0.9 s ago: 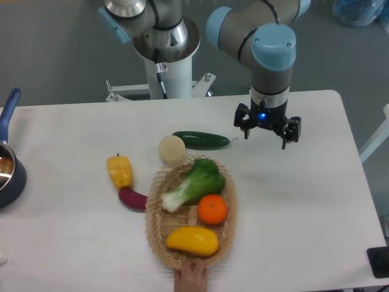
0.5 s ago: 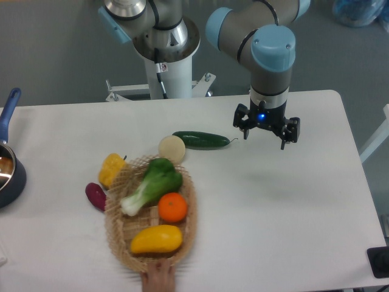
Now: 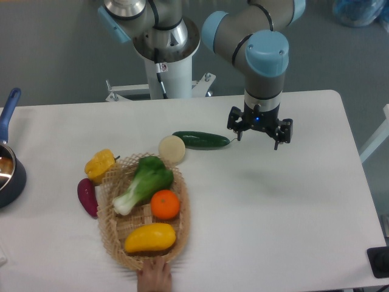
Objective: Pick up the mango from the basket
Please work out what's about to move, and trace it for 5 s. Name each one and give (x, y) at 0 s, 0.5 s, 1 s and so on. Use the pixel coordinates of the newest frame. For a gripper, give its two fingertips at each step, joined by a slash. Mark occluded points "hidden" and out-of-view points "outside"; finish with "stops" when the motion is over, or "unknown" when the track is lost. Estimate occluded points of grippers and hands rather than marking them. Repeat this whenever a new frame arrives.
yellow mango: (150, 238) (154, 238) (154, 238) (154, 238) (154, 238) (152, 239) (152, 239) (152, 238) (148, 235) (169, 223) (215, 179)
gripper: (280, 142)/(246, 135) (262, 153)/(229, 145) (229, 200)/(196, 188) (192, 224)/(164, 205) (174, 236)/(149, 215) (171, 241)/(147, 220) (172, 245)/(148, 224) (169, 243)/(152, 228) (161, 237)/(151, 229) (178, 228)/(165, 220) (238, 167)/(223, 162)

